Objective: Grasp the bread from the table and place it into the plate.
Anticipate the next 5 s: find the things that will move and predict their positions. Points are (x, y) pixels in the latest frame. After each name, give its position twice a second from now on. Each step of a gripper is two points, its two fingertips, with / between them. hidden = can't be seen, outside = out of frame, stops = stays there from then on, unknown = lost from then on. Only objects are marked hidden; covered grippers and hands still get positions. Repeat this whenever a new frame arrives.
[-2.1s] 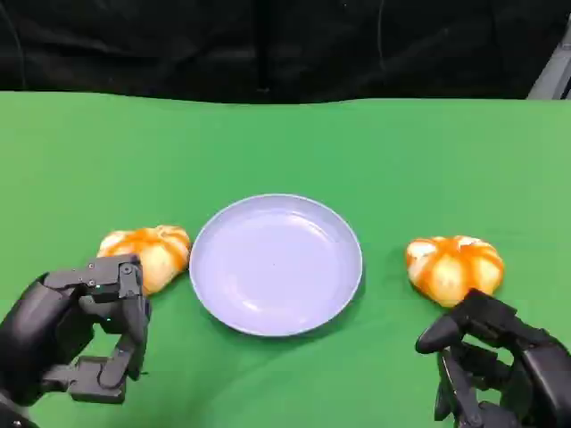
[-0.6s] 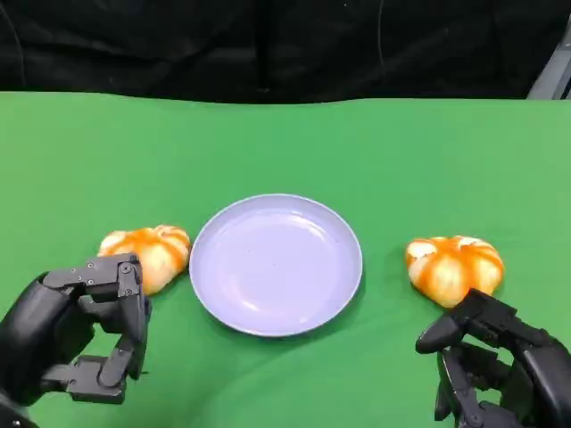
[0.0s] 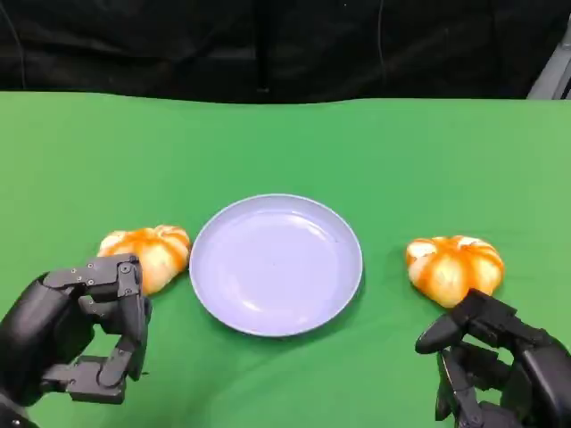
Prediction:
left gripper: (132, 335)/(140, 344) (127, 332)/(134, 339) (124, 330)/(130, 336) (122, 328)/(128, 334) (126, 328)/(136, 324) (146, 326)/(172, 272) (153, 319)/(187, 250) (150, 317)/(189, 244) (145, 317)/(192, 235) (120, 323)/(178, 210) (117, 330)/(174, 217)

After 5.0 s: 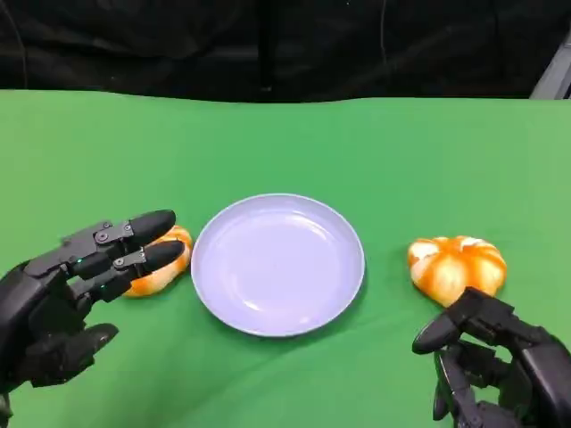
left gripper: (117, 330)/(174, 217) (142, 334)/(188, 218) (143, 340)/(175, 224) (144, 346)/(161, 229) (145, 351)/(148, 234) (146, 341)/(145, 229) (148, 330)/(139, 230) (152, 318)/(131, 235) (150, 313)/(123, 240) (145, 313)/(116, 243) (145, 313)/(117, 243)

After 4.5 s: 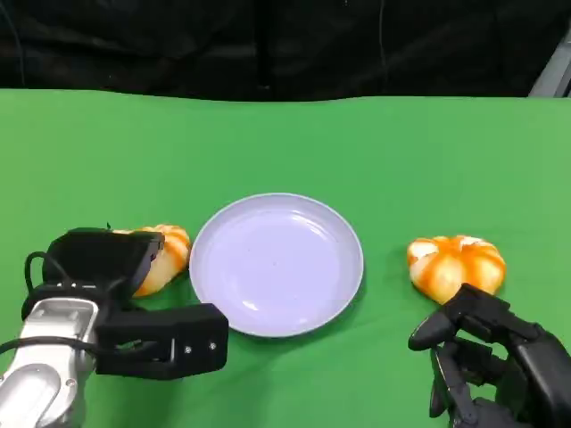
orange striped bread roll: (144, 260) (144, 260) (144, 260) (144, 260) (144, 260) (144, 260) (144, 260) (144, 260) (145, 261) (145, 261) (154, 246)
left gripper: (145, 313)/(116, 243) (145, 313)/(117, 243) (144, 310)/(122, 241) (140, 303)/(134, 237) (137, 295)/(146, 232) (135, 295)/(145, 233) (137, 295)/(147, 235) (139, 294)/(152, 239) (143, 289)/(156, 241) (143, 289)/(157, 241) (149, 274)/(161, 232)

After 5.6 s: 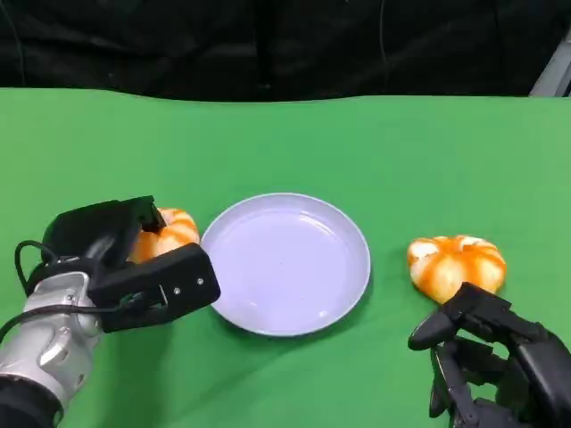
orange striped bread roll: (154, 243) (167, 226) (179, 210) (192, 193) (241, 232) (237, 229) (251, 241) (265, 252) (270, 267) (280, 261) (283, 273)
left gripper: (150, 270)/(161, 229) (159, 258)/(172, 215) (168, 246)/(182, 200) (177, 235)/(193, 185) (224, 276)/(244, 222) (220, 272)/(241, 219) (234, 280)/(257, 230) (248, 289)/(274, 242) (252, 301)/(281, 258) (261, 293)/(288, 252) (256, 297)/(288, 240)

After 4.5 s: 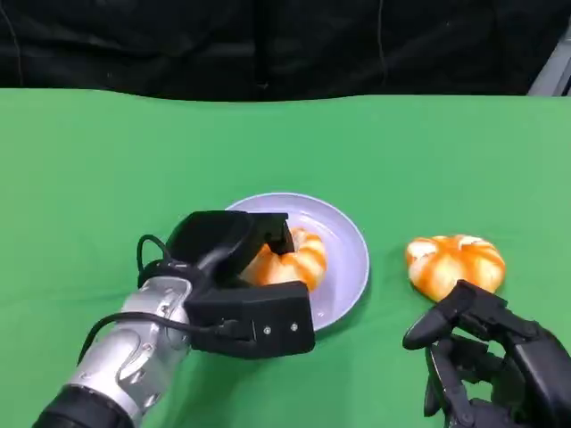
orange striped bread roll: (280, 261) (283, 273) (285, 285) stops
left gripper: (261, 293)/(288, 252) (256, 297)/(288, 240) (250, 301)/(287, 228) (247, 305)/(287, 232) (245, 308)/(287, 236) (247, 298)/(287, 234) (253, 279)/(289, 227) (258, 261)/(291, 221) (254, 245)/(260, 184) (254, 241)/(253, 175) (255, 241)/(254, 176)

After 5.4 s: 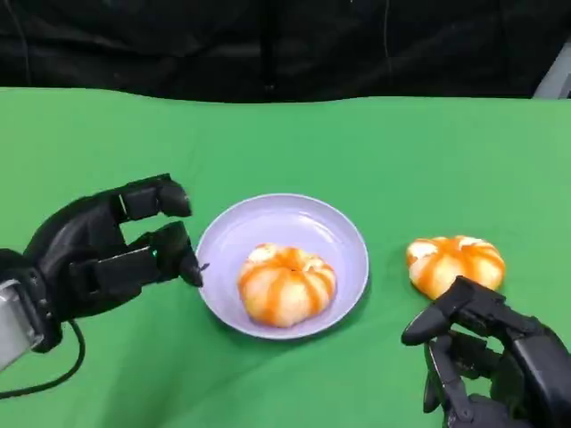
left gripper: (200, 284)/(188, 214) (175, 292)/(151, 219) (175, 292)/(151, 220) (156, 311)/(130, 238) (142, 328)/(115, 255) (143, 332)/(117, 260) (145, 334)/(120, 262) (148, 337)/(123, 264) (147, 339)/(124, 267) stops

